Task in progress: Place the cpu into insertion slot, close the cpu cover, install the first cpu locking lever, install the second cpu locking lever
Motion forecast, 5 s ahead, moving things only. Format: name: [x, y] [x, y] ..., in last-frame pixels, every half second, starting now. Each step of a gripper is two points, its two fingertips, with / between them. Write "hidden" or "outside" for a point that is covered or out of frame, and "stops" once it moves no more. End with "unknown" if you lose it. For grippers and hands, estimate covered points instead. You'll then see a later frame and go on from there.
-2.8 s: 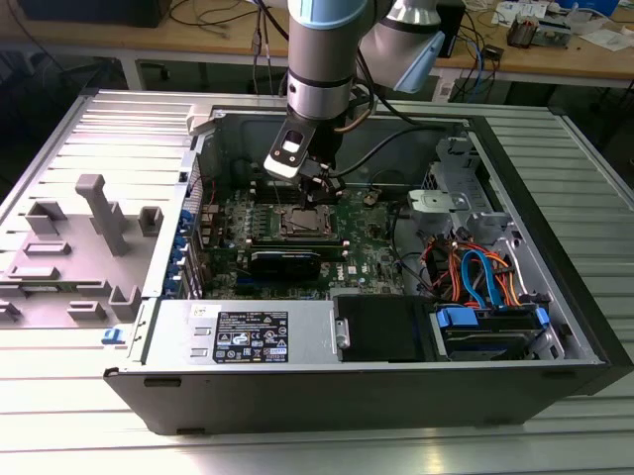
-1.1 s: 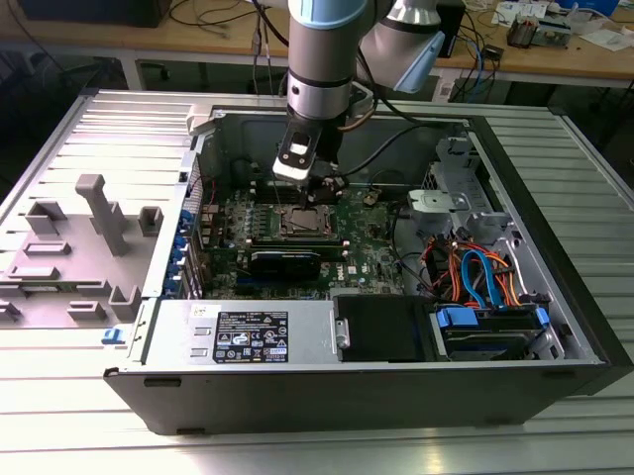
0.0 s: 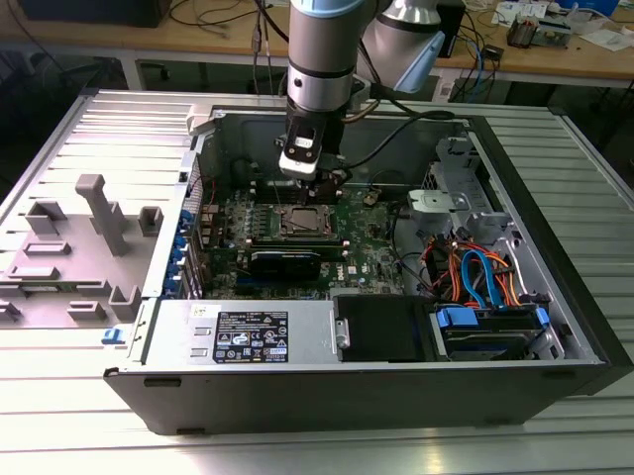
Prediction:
gripper: [308, 202]/[308, 202] [308, 202]/[308, 202] [308, 198]/[308, 197] [308, 197]/[307, 197] [307, 198]/[307, 198] [307, 198]/[307, 198] [307, 198]/[307, 198] [302, 198]/[301, 198] [294, 198]/[293, 198] stops

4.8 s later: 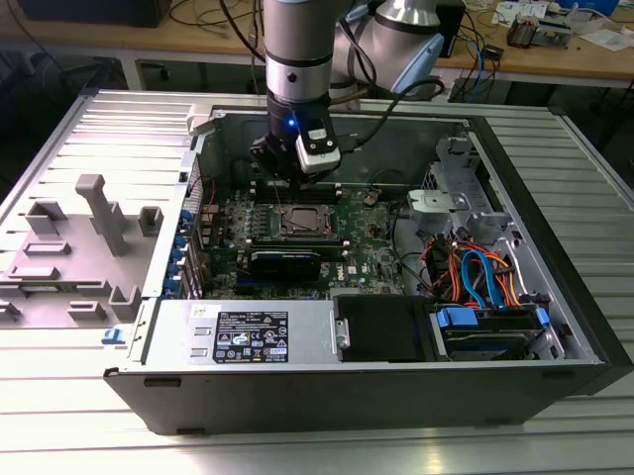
gripper: [296, 198]/[296, 198] [296, 198]/[295, 198] [287, 198]/[287, 198] [275, 198]/[275, 197] [269, 197]/[269, 197] [269, 197]/[269, 197] [269, 197]/[269, 197] [265, 197]/[265, 197] stops

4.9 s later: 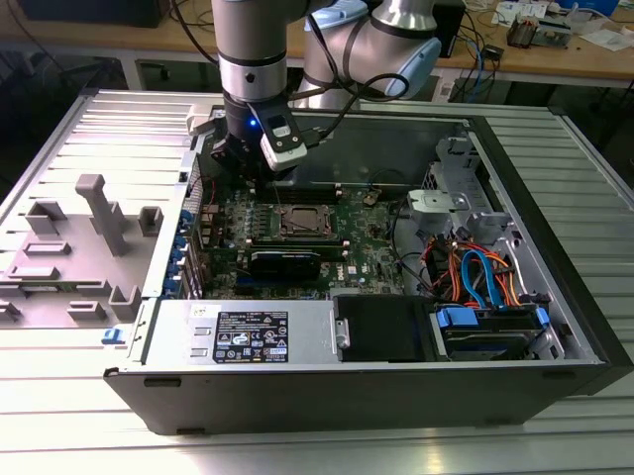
thin metal CPU locking lever: [277, 194] [277, 194] [277, 194] [277, 194] [277, 194] [277, 194] [277, 194] [278, 193] [280, 193] [286, 195] [293, 196]
gripper: [262, 197]/[262, 197] [262, 197]/[262, 197] [262, 197]/[261, 197] [262, 193]/[261, 193] [262, 188]/[262, 188] [262, 185]/[262, 185] [264, 183]/[264, 183] [268, 183]/[267, 183] [270, 182]/[270, 182] [275, 182]/[275, 182] [286, 183]/[286, 183]

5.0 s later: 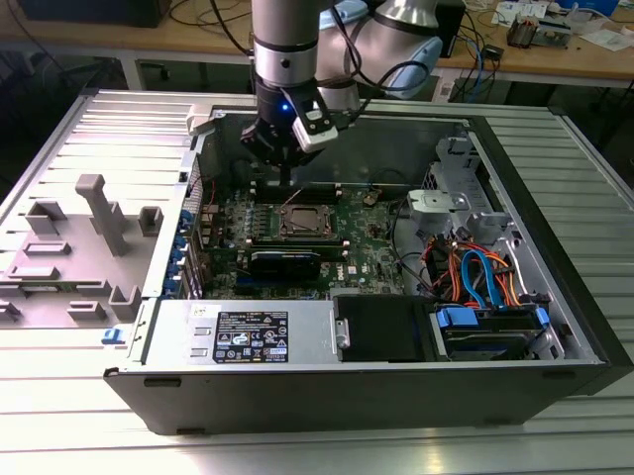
gripper: [286, 183]/[286, 183] [296, 183]/[296, 183] [298, 186]/[297, 186] [298, 187]/[297, 187] [298, 188]/[297, 188] [298, 188]/[297, 188] [298, 189]/[298, 189] [300, 189]/[300, 189] [301, 190]/[301, 190] stops

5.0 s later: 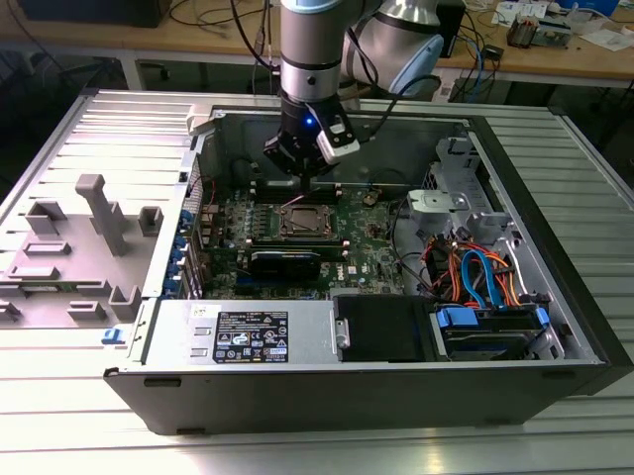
gripper: [305, 191]/[304, 191] [306, 192]/[306, 192] [308, 193]/[308, 193] [310, 194]/[310, 194] [311, 196]/[311, 196] [313, 198]/[312, 198] stops

